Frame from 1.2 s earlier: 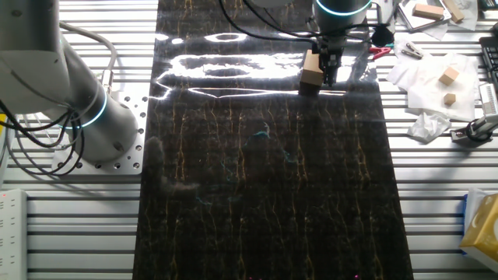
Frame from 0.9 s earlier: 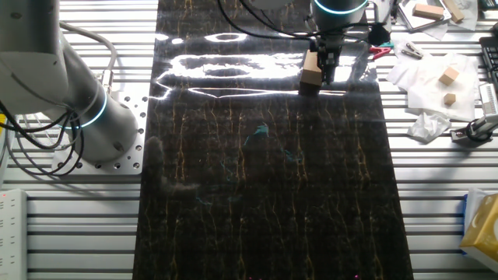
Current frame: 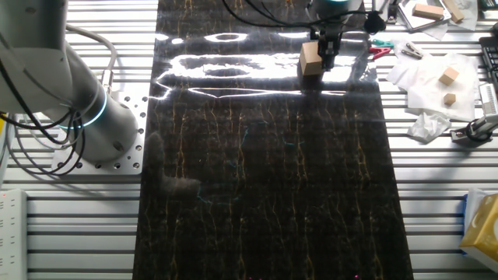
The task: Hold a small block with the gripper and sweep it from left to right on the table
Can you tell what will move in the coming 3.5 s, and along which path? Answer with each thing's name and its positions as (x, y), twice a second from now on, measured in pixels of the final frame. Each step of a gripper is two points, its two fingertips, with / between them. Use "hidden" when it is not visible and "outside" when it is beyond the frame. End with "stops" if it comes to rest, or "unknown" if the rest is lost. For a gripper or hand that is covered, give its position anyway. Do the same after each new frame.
wooden block: (312, 58) (312, 56) (311, 54) (311, 50) (310, 42) (311, 34) (312, 32) (313, 29)
gripper: (326, 39)/(326, 70) (323, 44)/(323, 71) (320, 42)/(318, 70) (322, 28)/(318, 61) (322, 20)/(317, 53) (326, 12)/(320, 44) (332, 3)/(326, 35) outside/(329, 31)

